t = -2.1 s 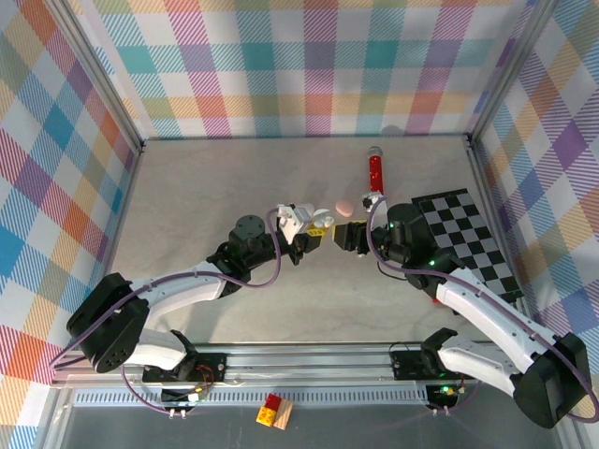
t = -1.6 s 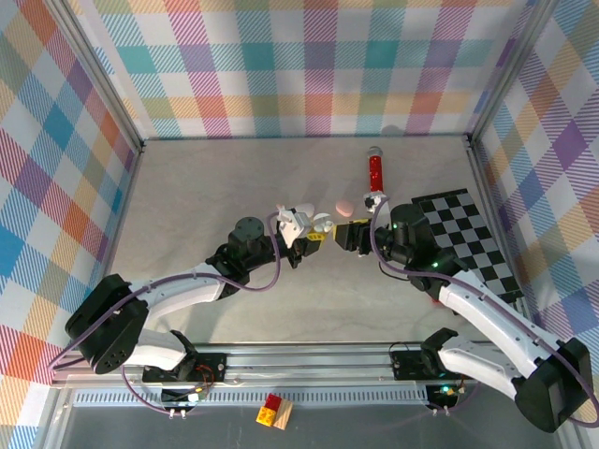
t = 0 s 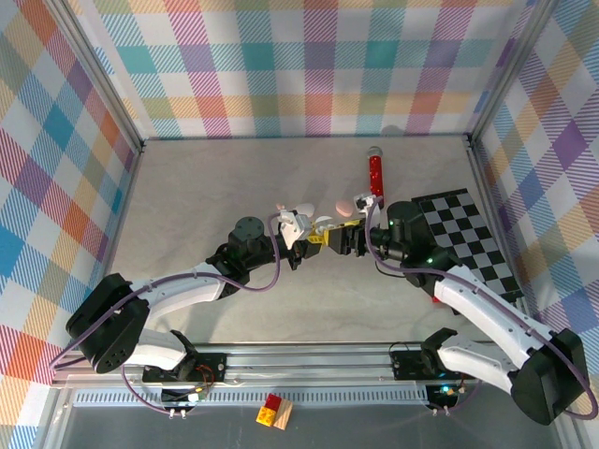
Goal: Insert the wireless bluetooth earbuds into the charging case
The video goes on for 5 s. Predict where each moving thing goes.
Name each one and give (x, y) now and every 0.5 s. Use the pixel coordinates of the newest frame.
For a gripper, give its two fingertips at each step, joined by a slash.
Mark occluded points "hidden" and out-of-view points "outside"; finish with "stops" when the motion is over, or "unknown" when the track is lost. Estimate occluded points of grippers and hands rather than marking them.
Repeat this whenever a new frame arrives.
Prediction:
white charging case: (324, 225) (325, 228) (327, 233) (327, 233) (327, 234) stops
robot's left gripper: (323, 231)/(326, 236) (325, 233)/(327, 238) (328, 237)/(329, 242) (328, 237)/(329, 243) (327, 237)/(328, 242) (327, 239)/(329, 244) (327, 238)/(328, 243) (327, 238)/(328, 243) stops
robot's right gripper: (325, 233)/(337, 228) (332, 225)/(345, 221) (330, 223)/(337, 222) (330, 223)/(334, 222) (333, 226)/(338, 223) (328, 227)/(334, 224) (332, 225)/(337, 220) (329, 230)/(334, 225) (333, 232)/(339, 224) (334, 239)/(336, 232) (333, 243)/(335, 235)

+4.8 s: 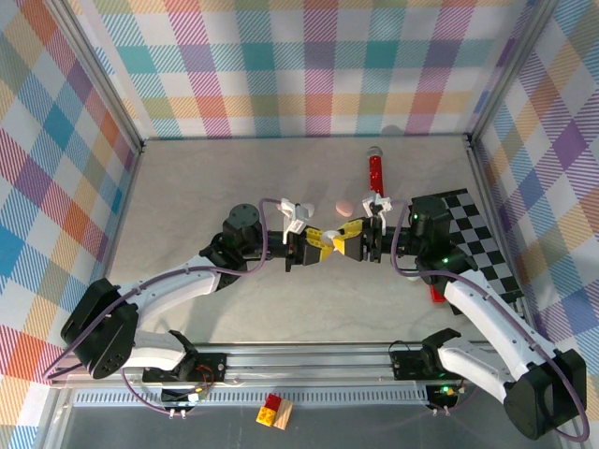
white charging case: (330, 238) (330, 235) (338, 230) (338, 230) (327, 220) (323, 211) stops
robot's left gripper: (330, 243)/(331, 247) (329, 240)/(330, 245) (310, 216)/(324, 246) (299, 223)/(317, 252) (293, 227)/(312, 254) (290, 227)/(309, 253) stops
robot's right gripper: (334, 242)/(336, 234) (333, 240)/(334, 237) (344, 226)/(346, 225) (341, 233)/(344, 234) (328, 220)/(331, 221) (318, 207)/(332, 212) (329, 203)/(351, 197) (337, 213)/(356, 203) (340, 213)/(356, 205) (342, 213)/(353, 208) (347, 218)/(356, 213)

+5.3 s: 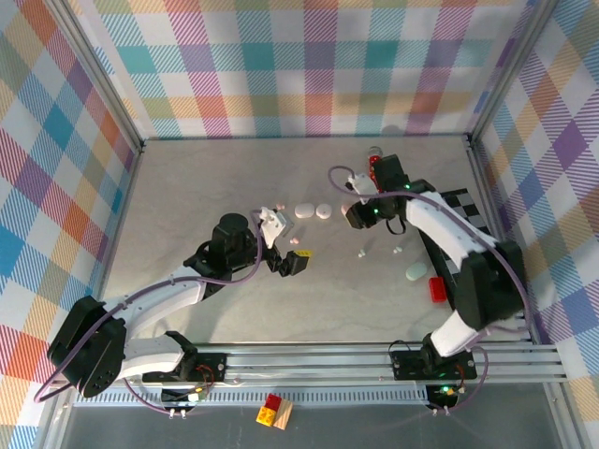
pink charging case: (349, 210) (346, 224) (332, 244) (324, 252) (323, 253) (323, 253) (323, 253) (325, 253) (326, 250) (316, 239) (304, 226)
robot's left gripper: (293, 226)/(311, 252) (309, 229)/(317, 253) (322, 240)/(324, 261) (326, 255)/(324, 271) (326, 255)/(325, 270) (327, 255)/(326, 269) (327, 257)/(326, 267) (328, 255)/(327, 265) (327, 256)/(327, 266) (327, 254)/(326, 265) (313, 237)/(315, 247)
robot's right gripper: (351, 219)/(358, 214) (350, 234)/(355, 227) (337, 254)/(340, 245) (332, 261)/(334, 252) (331, 263)/(333, 255) (331, 264)/(333, 255) (332, 264)/(334, 254) (334, 260)/(339, 244) (338, 247)/(347, 230) (340, 240)/(352, 220) (362, 209)/(379, 206)

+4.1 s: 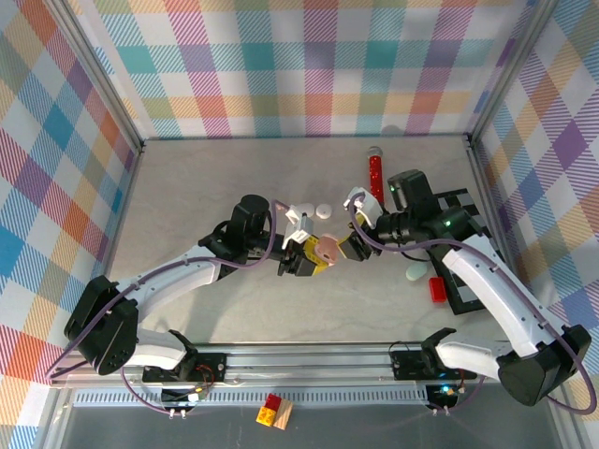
pink charging case: (326, 250) (314, 236) (302, 223) (290, 210) (268, 199) (263, 196) (262, 196) (254, 192) stops
robot's left gripper: (327, 255)/(327, 265) (325, 252)/(325, 263) (310, 233)/(312, 242) (292, 217)/(296, 225) (269, 206)/(275, 212) (264, 203)/(271, 210) (265, 203)/(271, 210) (257, 200)/(264, 205) (251, 198)/(258, 203) stops
robot's right gripper: (338, 245)/(349, 228) (342, 236)/(356, 217) (358, 211)/(375, 212) (316, 239)/(333, 245) (291, 248)/(304, 254) (285, 241)/(295, 246) (288, 230)/(299, 235) (296, 228)/(307, 229) (287, 230)/(296, 230) (289, 234)/(297, 234) (292, 236)/(297, 235)

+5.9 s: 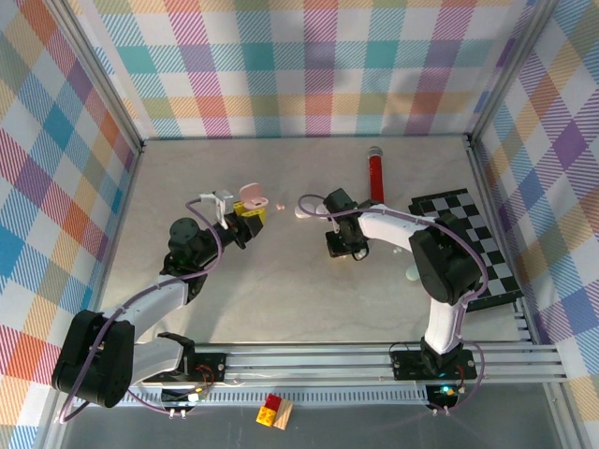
pink charging case: (254, 196) (245, 194) (239, 192) (239, 192) (239, 193) (242, 194) (249, 197) (280, 209) (302, 221) (311, 229) (311, 230)
robot's left gripper: (257, 204)/(263, 209) (253, 203)/(260, 207) (242, 200)/(250, 203) (242, 201)/(250, 204) (242, 201)/(250, 204) (243, 201)/(251, 204) (248, 203)/(256, 206) (281, 216)/(288, 224) (305, 228)/(309, 238) (311, 234)/(314, 245) (311, 234)/(314, 244)
robot's right gripper: (335, 252)/(344, 250) (332, 249)/(346, 244) (337, 253)/(346, 248) (338, 254)/(346, 249) (341, 254)/(346, 251) (341, 254)/(346, 251) (341, 248)/(346, 247) (339, 232)/(344, 231) (324, 229)/(327, 228) (320, 232)/(323, 230) (317, 233)/(320, 232)

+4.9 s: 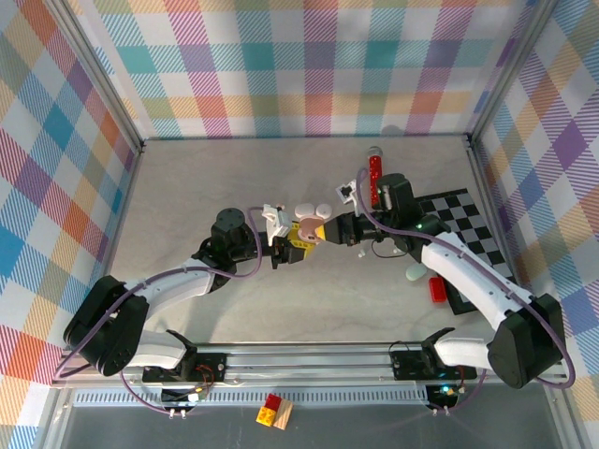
pink charging case: (311, 230) (311, 229) (277, 214) (243, 200) (221, 193) (220, 196) (220, 196) (221, 196) (222, 199) (240, 202) (249, 203)
pink earbud: (314, 235) (314, 236) (281, 219) (248, 203) (228, 196) (228, 199) (229, 200) (229, 200) (231, 202) (248, 206) (256, 208)
robot's left gripper: (311, 235)/(314, 245) (312, 233)/(314, 243) (286, 218)/(291, 227) (245, 205)/(253, 210) (224, 201)/(232, 203) (224, 204)/(232, 206) (225, 205)/(234, 206) (225, 205)/(234, 207) (226, 206)/(235, 208) (248, 210)/(256, 215) (252, 210)/(261, 215)
robot's right gripper: (318, 232)/(320, 231) (317, 233)/(322, 231) (330, 223)/(339, 221) (302, 215)/(315, 215) (275, 208)/(286, 206) (275, 207)/(283, 205) (276, 206)/(282, 204) (276, 207)/(281, 205) (289, 220)/(293, 218) (338, 260)/(343, 259) (350, 271)/(358, 269)

